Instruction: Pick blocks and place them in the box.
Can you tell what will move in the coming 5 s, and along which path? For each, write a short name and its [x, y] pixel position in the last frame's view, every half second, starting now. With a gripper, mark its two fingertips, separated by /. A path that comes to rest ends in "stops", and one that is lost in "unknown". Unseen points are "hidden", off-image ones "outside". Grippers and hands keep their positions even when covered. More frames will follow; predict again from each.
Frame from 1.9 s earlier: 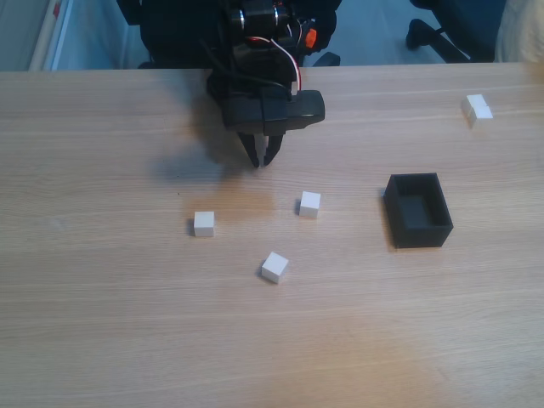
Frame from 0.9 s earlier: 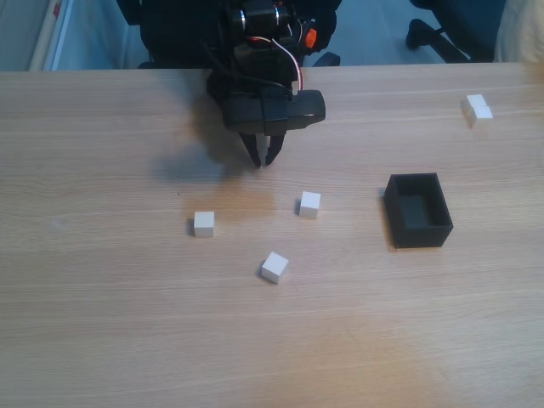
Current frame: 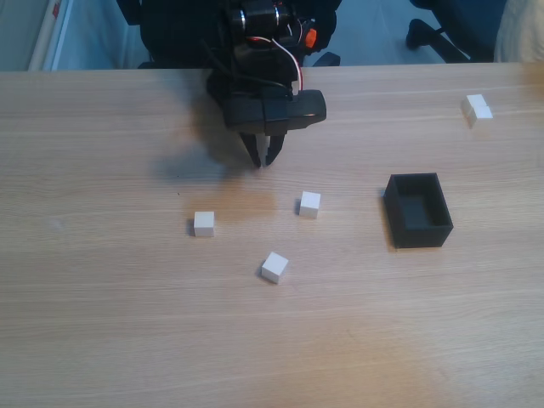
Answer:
white cube: [204, 224] [204, 224] [204, 224] [204, 224] [204, 224] [204, 224] [201, 224] [203, 224] [210, 216] [273, 198] [350, 177]
gripper: [260, 166]/[261, 166] [255, 164]/[274, 163] [237, 175]/[263, 176] [210, 188]/[234, 192] [197, 203]/[231, 211] [189, 222]/[223, 229] [190, 225]/[214, 231] [199, 223]/[213, 226] [204, 219]/[214, 221] [263, 180]/[274, 180] [364, 148]/[374, 145]

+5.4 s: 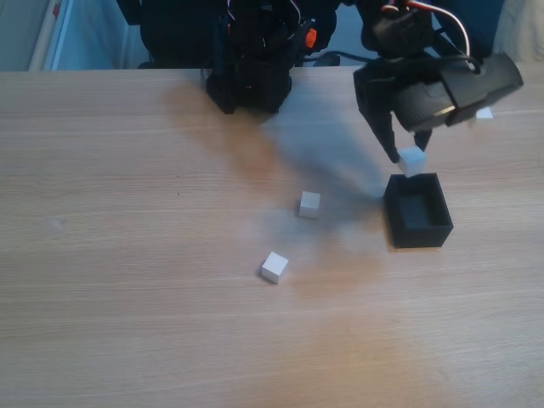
white cube: [411, 161] [429, 169] [423, 221] stops
white cube: [309, 205] [309, 205] [309, 205] [309, 205] [309, 205] [309, 205] [307, 205] [299, 205] [332, 201] [375, 197] [417, 193]
gripper: [405, 162]/[415, 158] [424, 168]/[439, 162] [396, 173]/[401, 171] [293, 172]/[304, 172] [300, 194]/[340, 193] [292, 203]/[331, 204] [292, 208]/[317, 209] [294, 212]/[305, 213] [350, 184]/[360, 182] [405, 178]/[415, 175] [419, 181]/[441, 175]

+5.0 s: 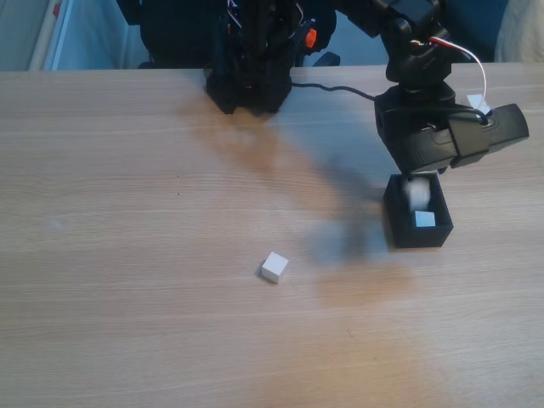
white cube: [417, 193] [417, 200] [417, 207] stops
white cube: [275, 267] [275, 267] [275, 267] [275, 267] [275, 267] [275, 268] [277, 269] [278, 270] [309, 225] [360, 181] [402, 166]
gripper: [419, 181]/[441, 175] [359, 191]/[373, 189] [279, 206]/[320, 208] [268, 248]/[311, 253] [257, 270]/[297, 276] [264, 272]/[290, 276] [274, 270]/[299, 274] [275, 273]/[288, 276] [283, 262]/[294, 263] [372, 170]/[382, 166] [401, 172]/[411, 169]

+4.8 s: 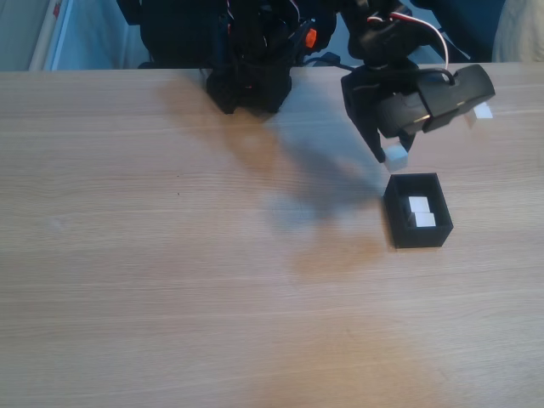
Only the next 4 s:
white cube: [395, 157] [410, 176] [410, 186] [409, 196] [408, 205] stops
gripper: [390, 161]/[400, 157] [407, 181]/[418, 177] [417, 184]/[435, 178] [379, 182]/[381, 182] [278, 164]/[278, 164] [257, 172]/[257, 172] [254, 167]/[257, 167] [254, 168]/[261, 167] [254, 168]/[262, 167]

